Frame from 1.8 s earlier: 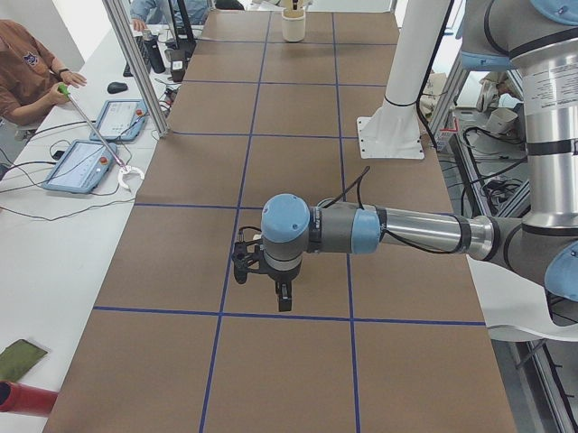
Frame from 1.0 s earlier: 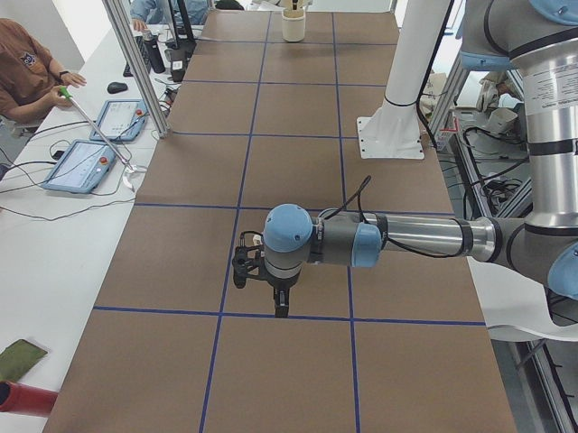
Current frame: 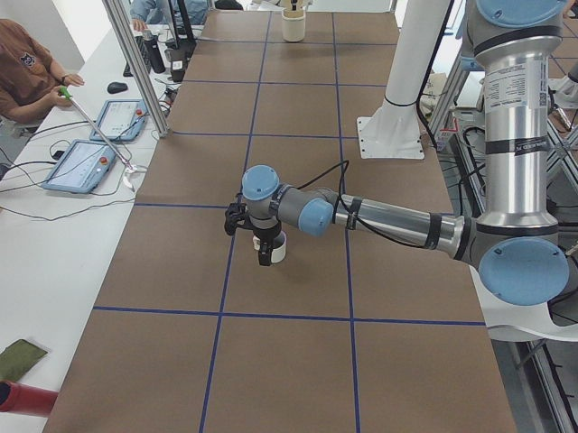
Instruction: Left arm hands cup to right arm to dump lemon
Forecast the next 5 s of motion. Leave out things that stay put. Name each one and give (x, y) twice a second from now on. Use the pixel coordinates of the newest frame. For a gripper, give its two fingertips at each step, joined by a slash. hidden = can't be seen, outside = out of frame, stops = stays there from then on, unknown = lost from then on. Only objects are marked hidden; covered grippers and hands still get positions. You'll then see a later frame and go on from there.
white mug: (273, 246) (273, 246) (273, 246) (269, 231) (263, 200) (256, 169) (252, 138) (248, 107) (243, 99) (241, 97) (251, 92)
robot's left gripper: (268, 262)/(272, 236) (265, 262)/(270, 238) (269, 260)/(274, 237) (273, 256)/(275, 246) (268, 229)/(268, 228) (261, 174)/(261, 173) (264, 133)/(264, 132) (255, 106)/(254, 105) (249, 96)/(248, 96) (249, 95)/(248, 95) (256, 89)/(256, 88)
robot's right gripper: (295, 10)/(293, 4) (294, 11)/(292, 5) (294, 12)/(292, 6) (294, 13)/(292, 7) (293, 13)/(291, 7) (285, 15)/(280, 10) (268, 22)/(263, 16) (254, 41)/(249, 33) (259, 60)/(252, 50) (277, 82)/(269, 71) (284, 87)/(277, 77)

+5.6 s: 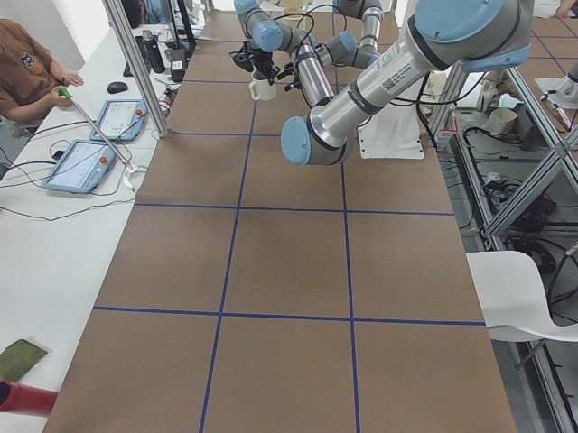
white mug: (263, 87) (267, 85) (272, 84) (276, 83) (277, 83) (277, 83) (278, 83) (278, 83) (278, 81) (278, 80) hidden
robot's left gripper: (272, 84)/(271, 84) (278, 84)/(277, 84) (283, 82)/(282, 82) (286, 81)/(285, 81) (287, 81)/(286, 81) (287, 81)/(287, 81) (288, 81)/(287, 81) (289, 81)/(288, 80) (291, 82)/(287, 80) (287, 75)/(271, 64) (274, 76)/(258, 65)
robot's right gripper: (284, 89)/(277, 79) (283, 90)/(277, 79) (283, 91)/(277, 80) (283, 91)/(277, 80) (283, 92)/(277, 81) (283, 93)/(277, 81) (284, 93)/(278, 82) (284, 93)/(278, 82) (283, 93)/(277, 83) (282, 91)/(277, 81) (274, 80)/(270, 71)

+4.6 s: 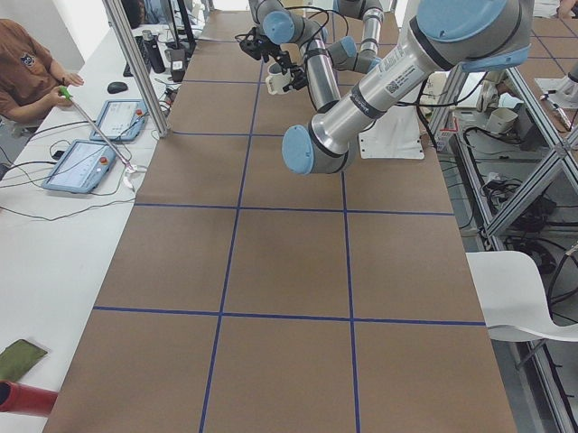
robot's left gripper: (284, 74)/(268, 63) (274, 77)/(257, 65) (273, 83)/(256, 71) (272, 84)/(256, 72) (272, 84)/(256, 72) stops
robot's right gripper: (282, 90)/(277, 80) (273, 78)/(269, 68) (267, 65)/(265, 55) (270, 52)/(268, 43) (275, 44)/(273, 36) (282, 38)/(281, 34) (291, 24)/(289, 22) (299, 14)/(297, 18) (300, 9)/(301, 17) (300, 5)/(301, 16) (297, 4)/(298, 16)

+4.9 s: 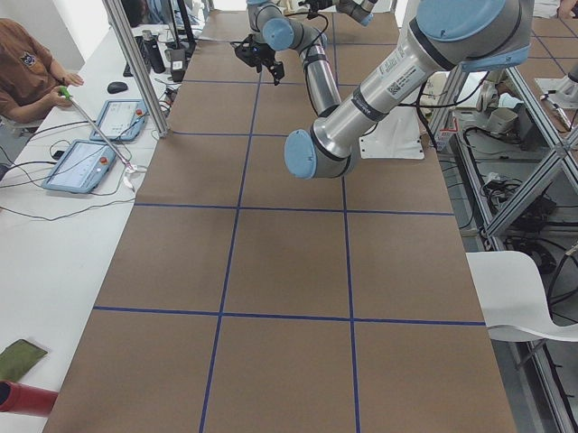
robot's left gripper: (276, 85)/(261, 73) (276, 84)/(261, 72) (276, 83)/(261, 71) (275, 83)/(260, 71) (274, 82)/(259, 69) (273, 78)/(257, 65) stops
robot's right gripper: (298, 5)/(299, 16) (296, 2)/(297, 16) (294, 1)/(295, 15) outside/(294, 14) outside/(294, 12) outside/(294, 9) outside/(295, 5) outside/(294, 5) outside/(288, 14) (277, 5)/(280, 21) (263, 19)/(266, 32)

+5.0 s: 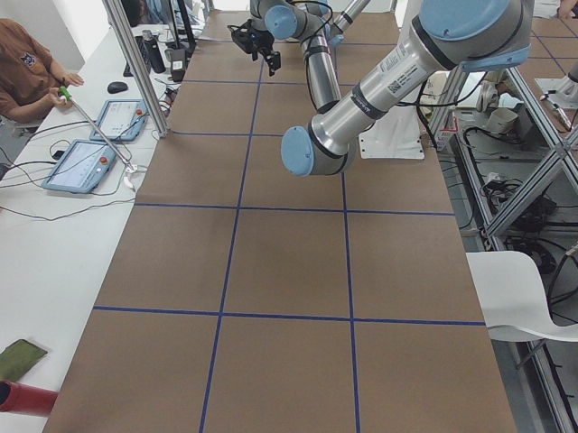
white mug: hidden hidden hidden (251, 80) (255, 84) (259, 87) stops
robot's left gripper: (271, 75)/(256, 61) (266, 79)/(252, 65) (261, 77)/(248, 63) (257, 74)/(248, 60) (263, 80)/(257, 68) (267, 82)/(262, 71) (267, 83)/(262, 73) (267, 84)/(263, 75) (270, 85)/(265, 77) stops
robot's right gripper: (263, 18)/(266, 31) (251, 43)/(253, 48) (246, 68)/(247, 66) (253, 90)/(252, 83) (259, 98)/(258, 88) (261, 98)/(260, 88) (263, 97)/(263, 87) stops

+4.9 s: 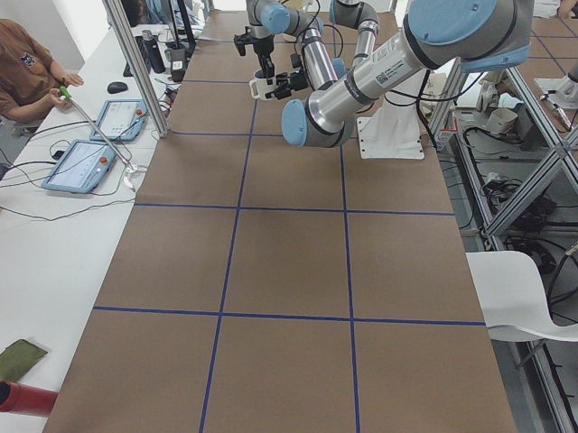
white mug: (263, 86) (262, 84) (262, 83) (261, 81) (250, 75) (239, 70) (236, 115) (237, 162) (248, 203) (256, 218) (264, 233)
robot's left gripper: (271, 85)/(267, 79) (270, 83)/(270, 82) (271, 82)/(270, 82) (268, 80)/(268, 80) (258, 69)/(257, 69) (245, 70)/(245, 70) (237, 110)/(237, 109) (236, 163)/(236, 163) (251, 211)/(251, 210) (268, 236)/(268, 235) (268, 243)/(268, 242)
robot's right gripper: (265, 96)/(264, 86) (265, 96)/(264, 86) (266, 96)/(265, 85) (266, 96)/(265, 85) (267, 97)/(266, 86) (263, 95)/(262, 84) (248, 88)/(247, 76) (241, 73)/(238, 61) (254, 49)/(249, 40) (269, 34)/(264, 28) (275, 33)/(270, 27)

